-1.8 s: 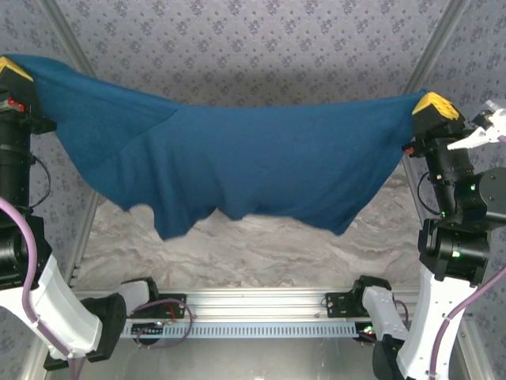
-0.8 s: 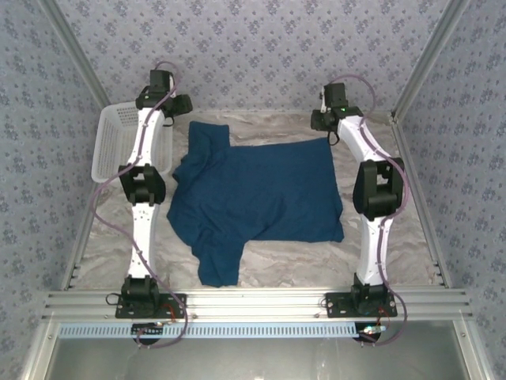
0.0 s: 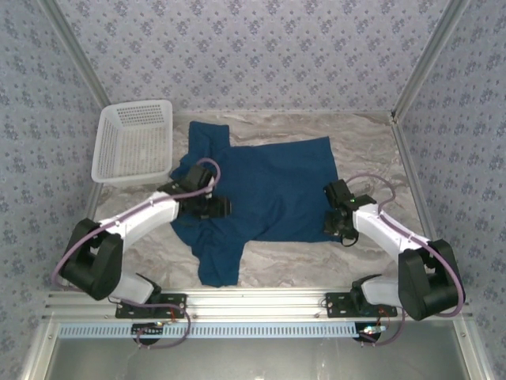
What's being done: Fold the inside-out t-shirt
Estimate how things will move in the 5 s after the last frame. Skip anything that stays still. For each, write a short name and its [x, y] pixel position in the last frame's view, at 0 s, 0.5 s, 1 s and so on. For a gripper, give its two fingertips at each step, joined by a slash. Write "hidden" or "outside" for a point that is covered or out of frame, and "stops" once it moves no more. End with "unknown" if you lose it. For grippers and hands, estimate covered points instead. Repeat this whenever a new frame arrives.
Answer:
dark blue t-shirt: [251, 196] [250, 191] [248, 186] [247, 180] [247, 180] [247, 180] [247, 180] [247, 177] [248, 174] [248, 171] [245, 158]
robot's left gripper: [210, 210]/[226, 208] [206, 221]/[221, 219] [196, 200]/[208, 195] [197, 200]/[211, 195] [225, 202]/[242, 204] [224, 211]/[242, 214] [188, 253]/[209, 251] [196, 266]/[210, 265] [199, 265]/[199, 265] [177, 198]/[177, 198] [124, 141]/[124, 141]
robot's right gripper: [330, 230]/[343, 232] [342, 229]/[342, 230] [350, 204]/[351, 204] [340, 203]/[349, 204] [335, 213]/[345, 217] [335, 211]/[338, 213] [338, 209]/[339, 209] [338, 207]/[339, 207] [340, 206]/[341, 207] [356, 188]/[357, 188] [369, 153]/[370, 153]

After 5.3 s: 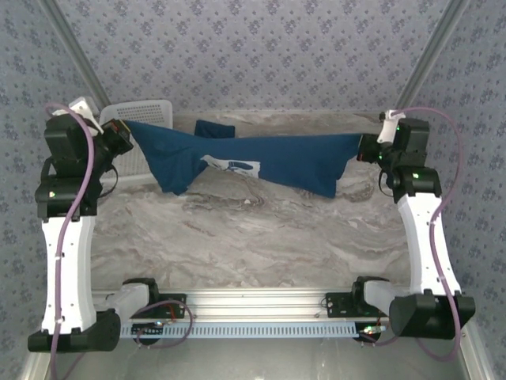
dark blue t-shirt: [245, 155] [237, 165] [257, 181] [268, 195] [267, 202] [272, 199] [270, 186] [267, 184] [265, 178] [263, 173] [262, 172]
robot's left gripper: [119, 125]/[119, 125] [56, 110]/[56, 110] [109, 73]/[109, 73] [170, 115]/[182, 109] [196, 151]/[210, 146] [214, 185]/[228, 181] [199, 153]/[212, 149] [206, 165]/[222, 163] [209, 186]/[224, 183] [196, 169]/[211, 165] [209, 170]/[224, 167]
robot's right gripper: [365, 139]/[366, 139] [409, 126]/[409, 126] [393, 100]/[394, 101] [343, 134]/[352, 136] [316, 178]/[329, 180] [324, 171]/[335, 175] [324, 154]/[335, 158] [320, 175]/[333, 179] [315, 186]/[327, 190] [314, 178]/[326, 182] [344, 198]/[355, 203]

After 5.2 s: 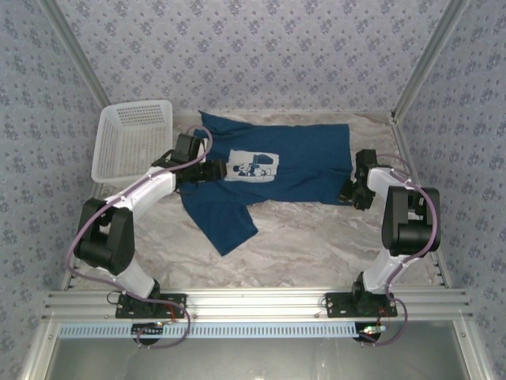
dark blue t-shirt: [261, 171] [261, 171] [261, 171] [261, 171] [261, 172] [261, 172] [261, 172] [261, 170] [253, 158] [243, 158] [247, 177]
robot's left gripper: [208, 173]/[223, 170] [206, 191]/[222, 189] [208, 215]/[225, 214] [208, 215]/[225, 215] [213, 223]/[229, 225] [216, 253]/[230, 259] [220, 254]/[227, 257] [223, 251]/[223, 251] [178, 172]/[178, 172] [102, 121]/[102, 121] [70, 60]/[70, 60]
robot's right gripper: [343, 200]/[353, 205] [351, 204]/[352, 204] [345, 200]/[352, 204] [345, 202]/[351, 205] [349, 204]/[350, 204] [349, 204]/[350, 204] [349, 204]/[350, 204] [348, 205]/[349, 205] [359, 165]/[359, 165] [401, 118]/[402, 118] [420, 108]/[420, 108]

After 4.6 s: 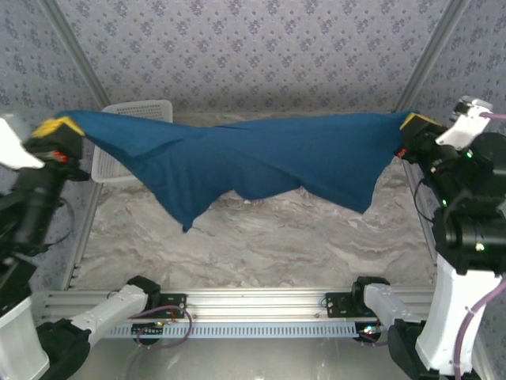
dark blue t-shirt: [240, 158] [249, 182] [248, 189] [247, 195] [247, 198] [268, 202] [268, 202] [263, 196] [261, 196] stops
robot's left gripper: [72, 114]/[72, 114] [100, 49]/[100, 49] [183, 96]/[193, 96] [183, 108]/[197, 107] [193, 178]/[207, 176] [202, 203]/[217, 202] [201, 224]/[218, 223] [187, 220]/[204, 216] [185, 211]/[202, 208] [214, 240]/[232, 239] [197, 253]/[216, 250]
robot's right gripper: [412, 116]/[412, 116] [408, 104]/[409, 104] [334, 129]/[341, 132] [309, 157]/[320, 158] [315, 195]/[324, 197] [345, 201]/[352, 204] [331, 213]/[342, 217] [328, 201]/[338, 204] [326, 206]/[337, 210] [326, 214]/[337, 218] [329, 218]/[340, 221]

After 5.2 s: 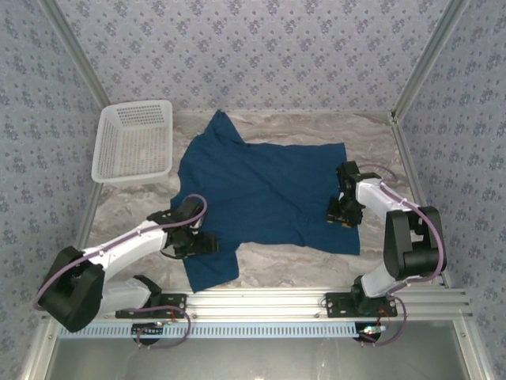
dark blue t-shirt: [259, 201] [259, 201] [260, 200] [260, 197] [260, 193] stops
robot's left gripper: [193, 253]/[212, 250] [202, 211]/[221, 208] [205, 186]/[223, 183] [204, 179]/[221, 175] [203, 178]/[220, 174] [208, 188]/[227, 186] [209, 188]/[227, 186] [210, 193]/[229, 192] [207, 224]/[226, 224] stops
robot's right gripper: [331, 221]/[343, 224] [323, 176]/[333, 181] [325, 147]/[331, 153] [324, 140]/[330, 146] [326, 152]/[334, 158] [354, 217]/[364, 224] [354, 235]/[363, 243] [358, 241]/[362, 245] [356, 239]/[363, 245] [357, 232]/[363, 238] [357, 236]/[362, 240]

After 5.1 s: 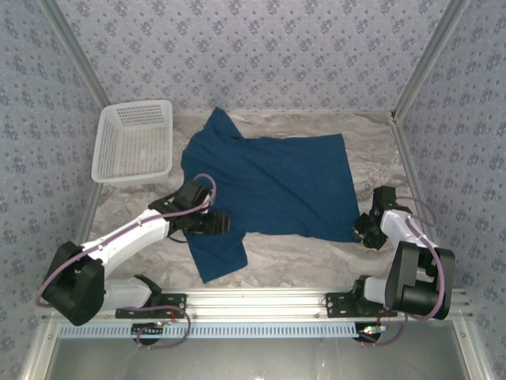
dark blue t-shirt: [260, 191] [260, 191] [260, 191] [260, 190] [261, 187] [263, 183] [263, 179] [262, 174] [262, 169] stops
robot's left gripper: [205, 226]/[224, 226] [209, 237]/[229, 239] [203, 263]/[221, 267] [199, 276]/[212, 278] [204, 280]/[207, 280] [199, 257]/[199, 257] [196, 188]/[196, 188] [195, 169]/[195, 169] stops
robot's right gripper: [358, 236]/[362, 240] [360, 235]/[360, 236] [358, 232]/[358, 233] [357, 231]/[357, 231] [358, 231]/[358, 231] [361, 227]/[361, 227] [365, 199]/[365, 199] [354, 174]/[355, 175] [353, 174]/[354, 174] [348, 171]/[350, 172] [348, 164]/[354, 167]

